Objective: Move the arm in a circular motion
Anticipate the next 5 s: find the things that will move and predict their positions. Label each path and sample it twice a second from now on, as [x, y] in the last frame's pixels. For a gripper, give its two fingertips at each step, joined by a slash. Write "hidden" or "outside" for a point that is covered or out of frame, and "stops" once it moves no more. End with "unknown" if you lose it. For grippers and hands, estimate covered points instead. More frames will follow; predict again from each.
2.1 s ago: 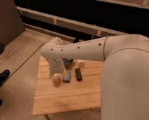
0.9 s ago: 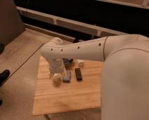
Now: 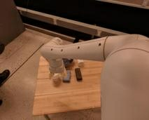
robot's right gripper: [52, 80]/[67, 78] [56, 74]/[71, 72] [69, 63]/[83, 64] [70, 61]/[84, 62] [73, 52]/[86, 52] [57, 55]/[70, 52] [44, 64]/[58, 59] [49, 76]/[63, 71] [70, 73]/[86, 71] [77, 59]/[91, 59] [60, 56]/[73, 52]

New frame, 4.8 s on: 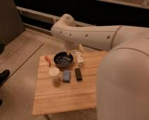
robot's right gripper: [67, 55]/[80, 53] [50, 62]/[63, 55] [47, 74]/[60, 65] [63, 78]/[77, 71] [78, 64]/[93, 62] [71, 53]/[85, 51] [53, 58]/[66, 52] [42, 72]/[55, 63] [53, 79]/[68, 71] [77, 65]/[92, 63] [78, 49]/[92, 49]

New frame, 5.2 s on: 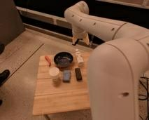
robot's right gripper: [74, 45]/[87, 45] [58, 45]/[71, 43] [48, 58]/[61, 52] [49, 69]/[63, 64] [69, 68]/[84, 66] [82, 57]/[96, 57] [70, 50]/[83, 49] [52, 57]/[65, 52] [40, 74]/[54, 66] [51, 82]/[66, 75] [79, 65]/[94, 63]

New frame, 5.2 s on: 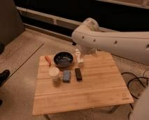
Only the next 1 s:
robot's right gripper: [82, 57]/[96, 56] [68, 48]/[81, 46] [50, 54]/[62, 48]

